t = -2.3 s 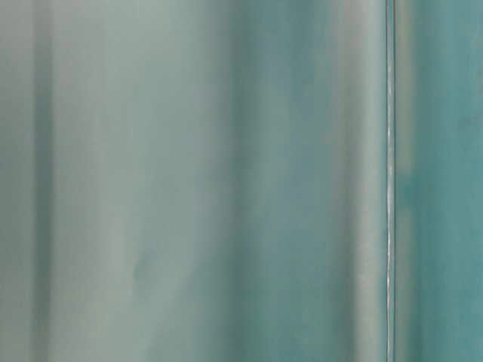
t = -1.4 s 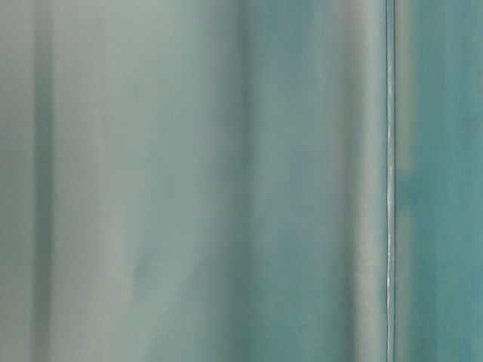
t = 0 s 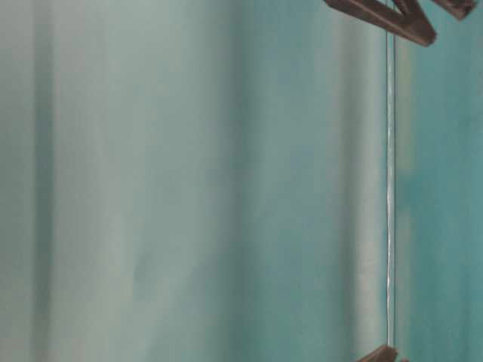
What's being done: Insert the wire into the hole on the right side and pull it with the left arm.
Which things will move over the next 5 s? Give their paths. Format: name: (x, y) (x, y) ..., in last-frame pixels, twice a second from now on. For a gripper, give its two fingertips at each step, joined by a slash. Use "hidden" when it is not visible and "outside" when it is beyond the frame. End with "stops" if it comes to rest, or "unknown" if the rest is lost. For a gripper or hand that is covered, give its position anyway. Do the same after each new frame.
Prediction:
thin white wire: hidden hidden hidden hidden hidden hidden hidden hidden (351, 79) (349, 49) (401, 45)
left gripper: (390, 348)/(406, 360) (398, 345)/(418, 358) (405, 342)/(427, 357) (405, 342)/(429, 357) (405, 342)/(429, 357) (405, 342)/(429, 357) (405, 342)/(429, 357) (389, 328)/(411, 341) (375, 310)/(395, 322) (391, 299)/(410, 314) (430, 292)/(454, 312)
right gripper: (430, 41)/(466, 15) outside outside outside outside outside outside outside (348, 41)/(356, 34) (350, 9)/(358, 5) outside

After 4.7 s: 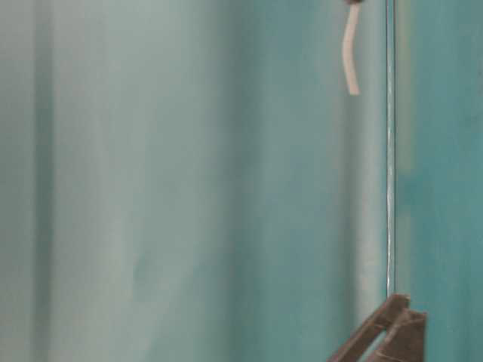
thin white wire: (348, 45) (438, 45) hidden hidden hidden hidden hidden hidden hidden hidden hidden
left gripper: (404, 297)/(421, 314) (448, 288)/(476, 311) (478, 278)/(481, 305) outside outside outside outside outside outside outside outside

